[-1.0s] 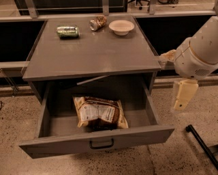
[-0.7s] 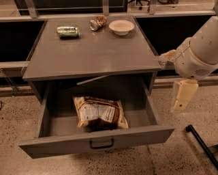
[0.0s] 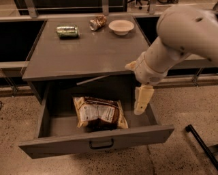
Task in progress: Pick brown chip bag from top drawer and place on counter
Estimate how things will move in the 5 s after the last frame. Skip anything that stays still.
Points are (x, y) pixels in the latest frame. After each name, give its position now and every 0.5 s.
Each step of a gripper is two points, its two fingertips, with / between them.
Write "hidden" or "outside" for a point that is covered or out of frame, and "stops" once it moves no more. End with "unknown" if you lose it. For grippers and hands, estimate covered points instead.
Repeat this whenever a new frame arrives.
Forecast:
brown chip bag: (100, 113) (100, 113) (100, 113) (100, 113) (100, 114) (99, 106) (98, 98) (98, 85) (100, 63) (102, 51) (102, 40)
robot gripper: (138, 113)/(126, 67) (118, 116)/(110, 83) (108, 118)/(102, 90) (102, 115)/(99, 95) (97, 112)/(97, 100) (99, 104)/(98, 93) (100, 95)/(100, 87) (102, 81)/(100, 73) (102, 54)/(100, 45) (104, 42)/(101, 34) (106, 31)/(102, 24)

